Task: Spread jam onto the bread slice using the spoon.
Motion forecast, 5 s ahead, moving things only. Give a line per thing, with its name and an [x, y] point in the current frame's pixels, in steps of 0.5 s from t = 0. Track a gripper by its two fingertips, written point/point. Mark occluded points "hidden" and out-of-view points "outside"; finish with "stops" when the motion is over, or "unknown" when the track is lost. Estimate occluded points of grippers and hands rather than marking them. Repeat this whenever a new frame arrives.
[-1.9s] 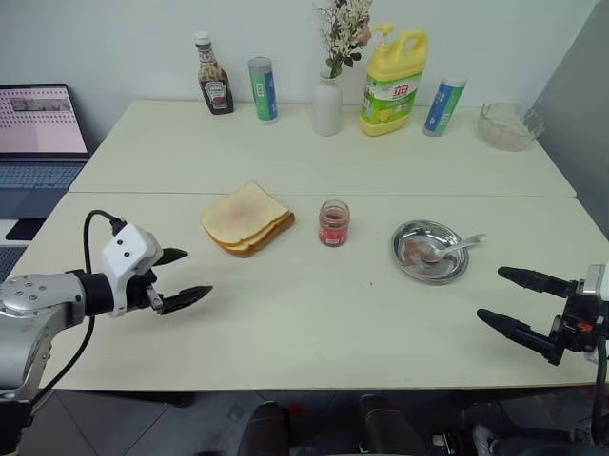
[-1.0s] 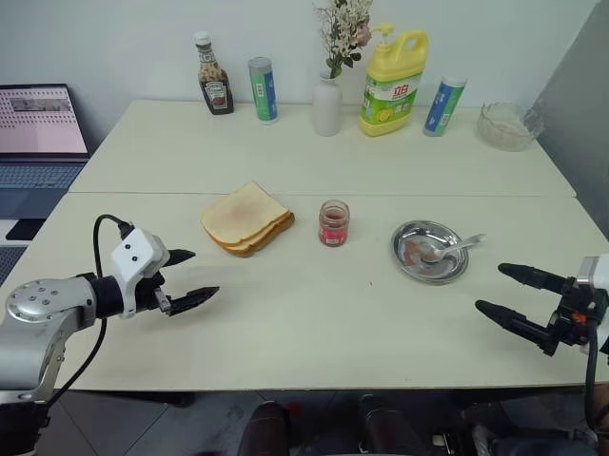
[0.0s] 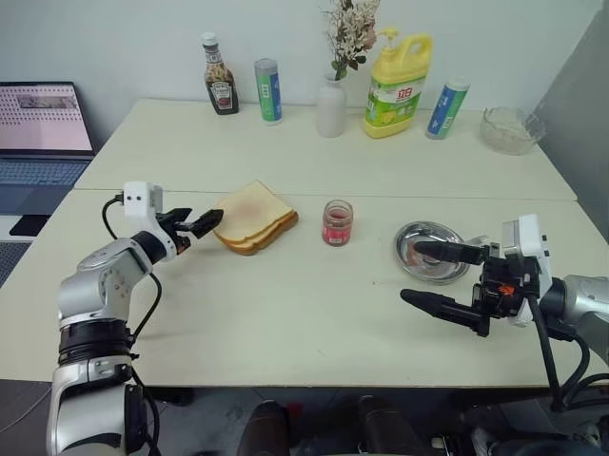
white bread slice: [250, 212] [251, 212] [252, 214] [249, 222] [248, 223] [250, 222] [250, 221] [250, 221] [256, 223] [307, 280] [313, 299]
left gripper: [192, 209]/[224, 211] [211, 211]/[220, 208] [223, 202]/[228, 197] [239, 199]/[244, 197] [212, 192]/[222, 195] [197, 234]/[208, 234] [219, 244]/[229, 242] [226, 242]/[230, 239] [239, 231]/[242, 229] [281, 281]/[283, 280] [280, 303]/[282, 301]
right gripper: [413, 246]/[400, 293] [413, 247]/[399, 294] [413, 245]/[399, 291] [415, 243]/[400, 289] [418, 242]/[404, 287] [406, 248]/[394, 297] [401, 248]/[390, 298] [401, 246]/[390, 296] [406, 247]/[397, 296] [418, 256]/[411, 305] [423, 287]/[424, 343]

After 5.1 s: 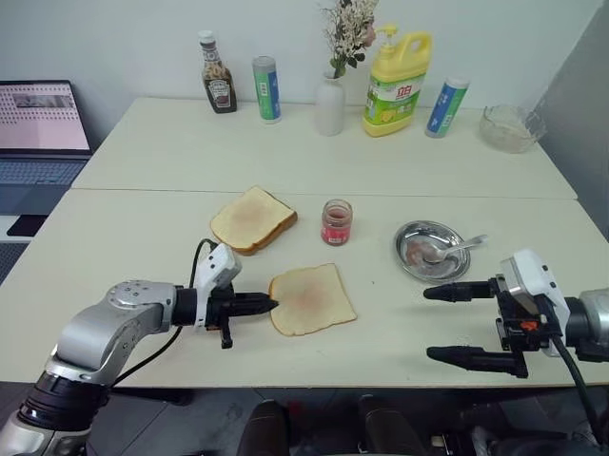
metal spoon: [450, 249] [450, 249] [450, 249] [450, 249] [450, 249] [450, 249] [450, 248] [448, 237] [445, 206] [407, 183] [374, 162]
left gripper: [277, 305]/[280, 303] [281, 299]/[284, 297] [256, 274]/[270, 304] [245, 247]/[261, 291] [333, 218]/[336, 276] [342, 241]/[344, 298] [338, 240]/[341, 296] [322, 236]/[329, 287] [287, 223]/[304, 265] [274, 219]/[296, 258] [265, 214]/[291, 250]
right gripper: [423, 294]/[426, 351] [428, 294]/[430, 354] [427, 294]/[429, 353] [448, 249]/[433, 294] [521, 237]/[489, 231] [476, 235]/[471, 230] [474, 230]/[470, 220] [481, 217]/[478, 208] [479, 180]/[476, 169] [436, 152]/[432, 141] [399, 126]/[395, 115]

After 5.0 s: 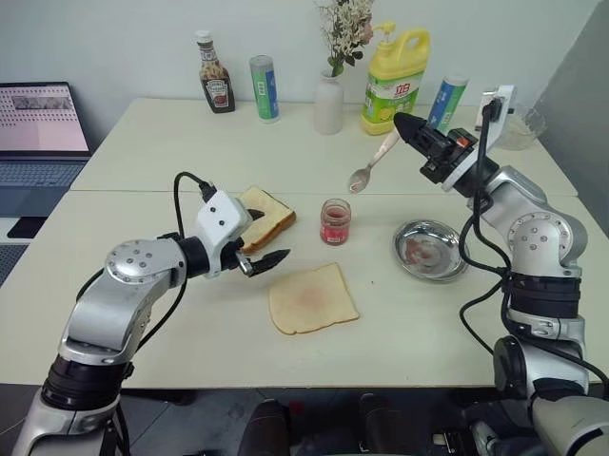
metal spoon: [374, 162] [415, 198] [456, 234] [452, 240] [454, 242] [449, 246] [448, 247] stops
left gripper: [265, 214]/[291, 250] [296, 219]/[317, 261] [327, 224]/[344, 273] [330, 225]/[346, 274] [332, 224]/[347, 274] [334, 226]/[349, 275] [335, 226]/[350, 274] [336, 224]/[350, 273] [335, 225]/[349, 274] stops
right gripper: [399, 126]/[395, 115] [443, 171]/[440, 160] [487, 215]/[485, 204] [477, 224]/[472, 212] [470, 229]/[464, 215] [472, 228]/[458, 213] [477, 225]/[447, 225] [477, 225]/[442, 233] [479, 223]/[449, 226] [469, 230]/[455, 224] [462, 233]/[458, 220]

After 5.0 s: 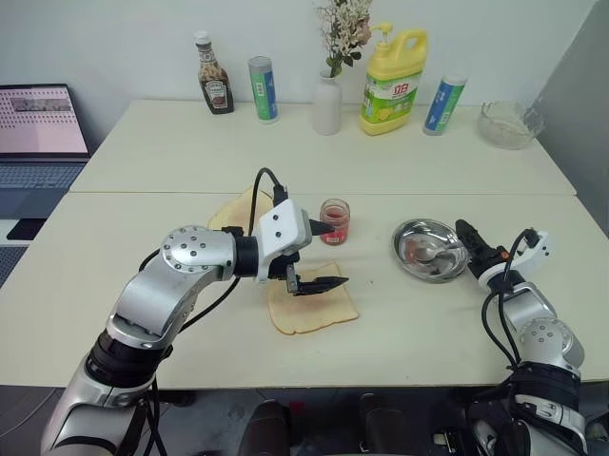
metal spoon: [444, 249] [446, 242] [454, 233] [395, 146] [349, 176] [342, 197] [340, 215] [339, 217] [342, 213] [345, 202] [349, 201]
left gripper: [336, 230]/[349, 278] [336, 229]/[349, 278] [334, 227]/[347, 276] [273, 219]/[297, 256] [270, 219]/[296, 254] [276, 216]/[302, 252] [282, 224]/[305, 262] stops
right gripper: [462, 233]/[458, 220] [472, 230]/[469, 220] [486, 212]/[484, 201] [422, 107]/[420, 95] [355, 143]/[350, 136] [341, 164]/[335, 167] [334, 180]/[328, 186] [338, 183]/[332, 186] [351, 188]/[345, 184] [358, 179]/[353, 172] [367, 178]/[363, 170]

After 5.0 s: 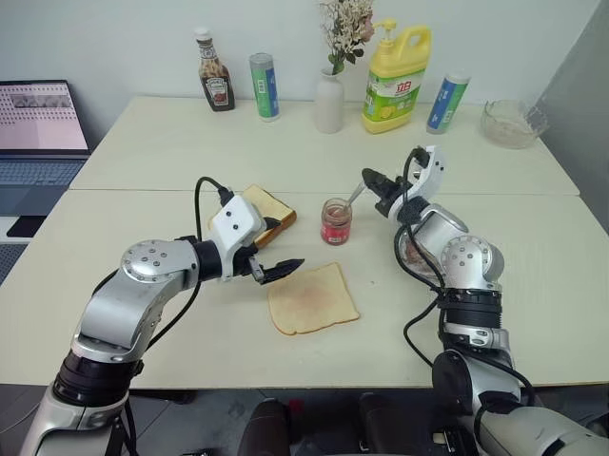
metal spoon: [349, 201] [349, 198] [348, 196] [354, 177] [312, 244] [295, 265] [295, 268] [293, 266] [303, 270] [308, 277] [313, 283]
left gripper: [282, 222]/[305, 259] [282, 222]/[305, 259] [279, 222]/[303, 258] [267, 217]/[291, 253] [244, 272]/[261, 316] [242, 294]/[254, 342] [242, 291]/[254, 338] [243, 288]/[254, 335] [246, 285]/[256, 332] stops
right gripper: [367, 178]/[363, 170] [373, 174]/[367, 165] [376, 171]/[370, 162] [385, 147]/[381, 137] [326, 205]/[322, 197] [298, 229]/[293, 222] [292, 234]/[286, 230] [291, 234]/[285, 229] [316, 237]/[312, 228] [325, 248]/[321, 239] [332, 255]/[328, 248]

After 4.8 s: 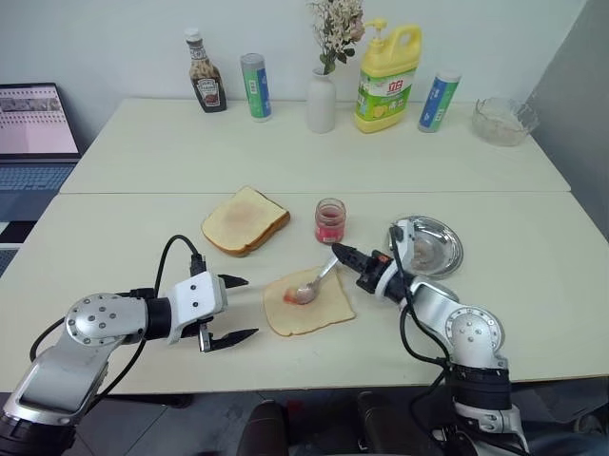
metal spoon: [317, 280] [307, 288] [308, 282] [321, 278] [339, 273] [396, 236] [445, 228] [446, 241] [441, 246] stops
left gripper: [249, 282]/[259, 329] [251, 285]/[260, 331] [252, 286]/[262, 333] [255, 286]/[264, 333] [257, 285]/[265, 333] [282, 247]/[295, 296] [337, 218]/[351, 268] [367, 217]/[379, 267] [368, 217]/[381, 266] [366, 215]/[379, 263] [364, 212]/[378, 260]
right gripper: [337, 253]/[332, 245] [326, 259]/[321, 252] [328, 253]/[323, 246] [342, 249]/[337, 241] [359, 245]/[354, 237] [424, 212]/[419, 203] [476, 211]/[472, 201] [472, 226]/[468, 215] [468, 226]/[454, 216] [480, 217]/[455, 215] [492, 209]/[456, 214]

